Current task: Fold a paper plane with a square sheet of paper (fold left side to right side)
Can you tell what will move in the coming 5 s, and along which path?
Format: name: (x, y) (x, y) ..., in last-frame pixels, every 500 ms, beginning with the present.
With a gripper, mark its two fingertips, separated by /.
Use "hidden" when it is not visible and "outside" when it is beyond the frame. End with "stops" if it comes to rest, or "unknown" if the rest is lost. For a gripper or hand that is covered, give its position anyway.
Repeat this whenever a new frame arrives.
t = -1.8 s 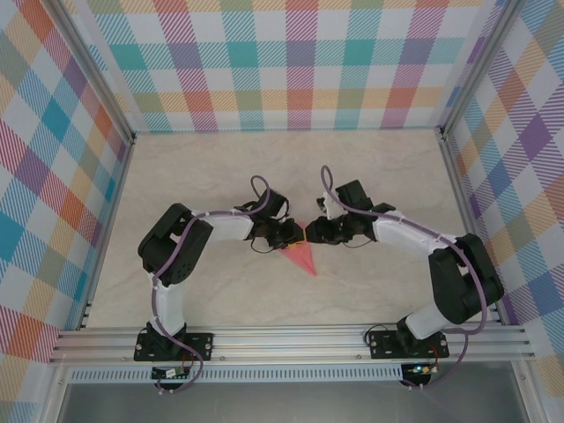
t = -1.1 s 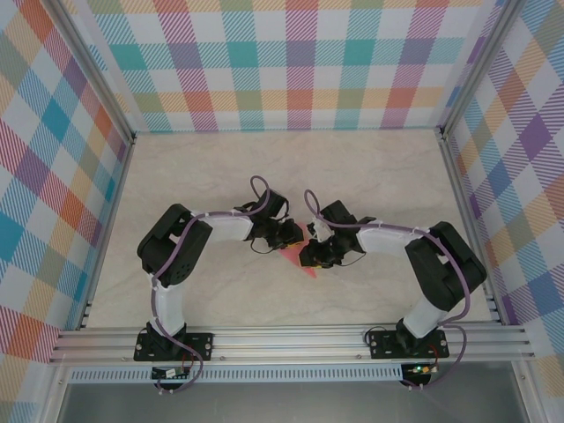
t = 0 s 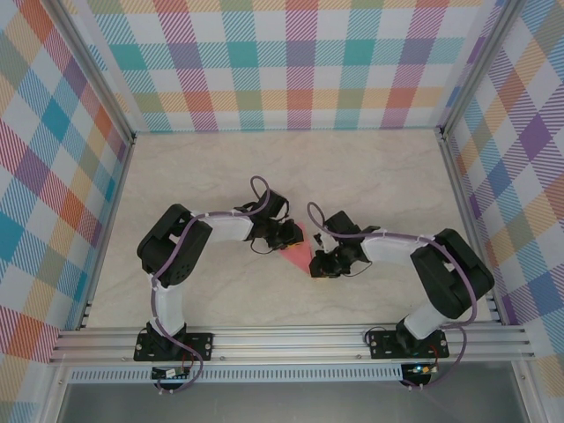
robot's left gripper: (298, 244)/(302, 242) (298, 244)/(302, 242) (298, 243)/(302, 242) (287, 234)/(291, 232) (273, 218)/(277, 215) (287, 233)/(290, 232) (302, 257)/(304, 257) (303, 257)/(304, 257) (293, 234)/(294, 234) (283, 224)/(287, 223) (274, 225)/(282, 221)
robot's right gripper: (311, 276)/(315, 276) (311, 267)/(314, 267) (308, 268)/(309, 269) (309, 270)/(310, 270) (308, 269)/(308, 269) (308, 269)/(308, 269) (308, 269)/(309, 269) (308, 269)/(309, 269) (309, 269)/(309, 269) (308, 268)/(309, 268) (310, 244)/(326, 243)

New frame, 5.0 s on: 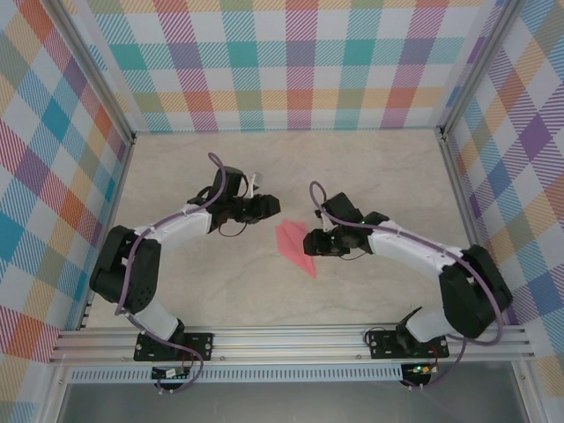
pink folded paper: (297, 246) (298, 246) (301, 247) (303, 245) (305, 226) (310, 197) (311, 198) (313, 199) (312, 214) (310, 228) (309, 241)
robot's left gripper: (273, 212)/(281, 209) (285, 239)/(293, 235) (295, 236)/(304, 231) (305, 232)/(309, 230) (307, 209)/(307, 209) (308, 182)/(309, 182) (310, 181)/(310, 180) (298, 194)/(307, 189) (219, 195)/(240, 190) (170, 208)/(195, 198) (174, 210)/(204, 199)
robot's right gripper: (306, 249)/(319, 249) (326, 248)/(346, 248) (337, 247)/(360, 247) (339, 251)/(366, 252) (333, 241)/(348, 251) (319, 233)/(326, 240) (311, 224)/(314, 227) (318, 223)/(319, 223) (317, 239)/(319, 238) (322, 241)/(323, 239) (317, 263)/(321, 253)

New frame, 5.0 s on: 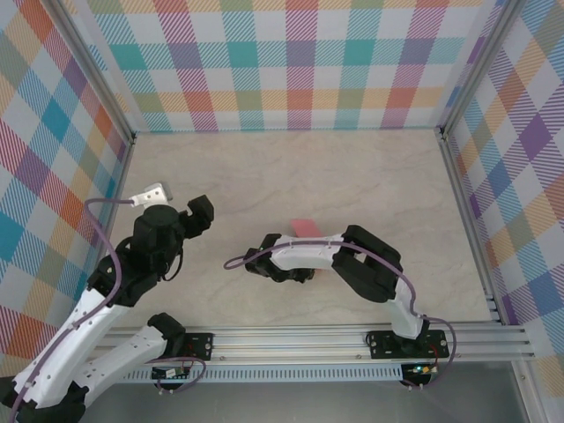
pink folded paper: (309, 241) (311, 244) (312, 247) (314, 246) (307, 252) (307, 252) (308, 252) (309, 255) (306, 255) (308, 254) (309, 247)
robot's left gripper: (174, 210)/(203, 199) (231, 214)/(253, 203) (288, 240)/(304, 232) (305, 236)/(311, 232) (299, 237)/(299, 236) (300, 236)/(300, 236) (301, 235)/(301, 235) (285, 236)/(296, 234) (286, 252)/(302, 261) (292, 270)/(309, 283) (293, 250)/(314, 264)
robot's right gripper: (317, 262)/(320, 253) (314, 259)/(341, 242) (339, 243)/(363, 250) (336, 244)/(355, 252) (326, 244)/(339, 250) (318, 237)/(328, 241) (313, 235)/(316, 237) (317, 241)/(318, 241) (315, 244)/(316, 244) (312, 244)/(313, 244) (313, 229)/(314, 229)

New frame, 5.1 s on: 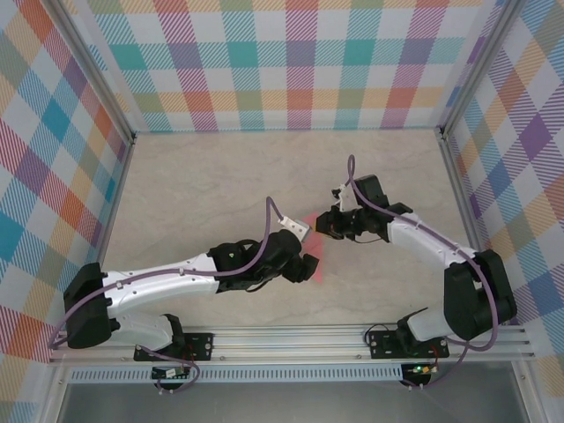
pink folded paper: (309, 244) (308, 250) (306, 251) (304, 245) (294, 248) (294, 251) (297, 254) (300, 257) (302, 258) (303, 259) (307, 259)
robot's left gripper: (291, 246)/(313, 259) (292, 253)/(313, 267) (290, 264)/(310, 277) (286, 252)/(308, 265) (269, 230)/(295, 240) (273, 236)/(297, 247) (290, 259)/(310, 272) (296, 271)/(314, 283) (296, 277)/(304, 282) (300, 279)/(303, 282) (302, 279)/(303, 279)
robot's right gripper: (313, 229)/(314, 230) (312, 238)/(313, 239) (312, 239)/(313, 239) (305, 232)/(306, 233) (294, 231)/(295, 231) (310, 242)/(311, 242) (313, 244)/(314, 244) (312, 246)/(313, 246) (312, 246)/(313, 247) (312, 246)/(314, 247) (329, 217)/(341, 224)

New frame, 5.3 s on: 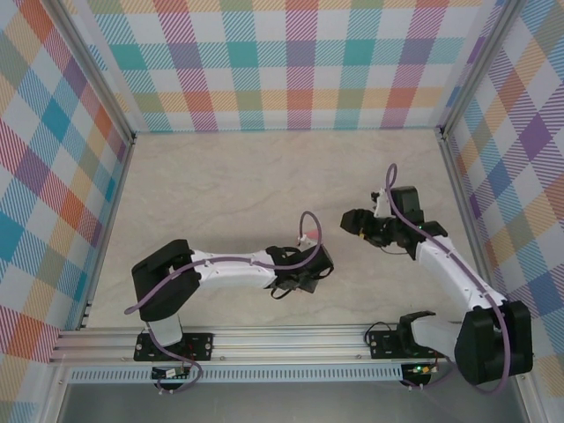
robot's left gripper: (305, 273)/(306, 273) (308, 276)/(309, 276) (308, 272)/(308, 272) (308, 271)/(309, 271) (306, 271)/(312, 269) (293, 259)/(303, 255) (291, 251)/(298, 247) (297, 250)/(302, 247) (299, 250)/(302, 248) stops
robot's right gripper: (340, 223)/(355, 231) (324, 249)/(337, 256) (311, 252)/(323, 257) (306, 249)/(315, 254) (306, 249)/(315, 254) (306, 249)/(315, 254) (306, 249)/(315, 254) (306, 249)/(315, 254) (306, 249)/(315, 254) (307, 247)/(317, 252) (308, 243)/(315, 246)

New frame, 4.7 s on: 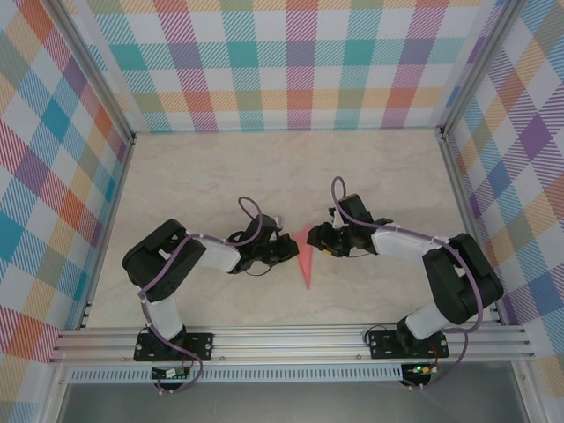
robot's left gripper: (298, 250)/(298, 250) (298, 250)/(298, 250) (298, 250)/(298, 250) (298, 250)/(298, 250) (298, 250)/(298, 250) (291, 246)/(297, 244) (308, 264)/(313, 263) (310, 270)/(314, 269) (308, 273)/(312, 273) stops
robot's right gripper: (308, 243)/(318, 248) (305, 241)/(310, 244) (301, 238)/(307, 241) (303, 240)/(309, 243) (306, 242)/(311, 245) (306, 242)/(312, 245) (306, 242)/(312, 245) (306, 242)/(312, 245) (306, 242)/(312, 245) (311, 242)/(313, 243) (311, 251)/(312, 252)

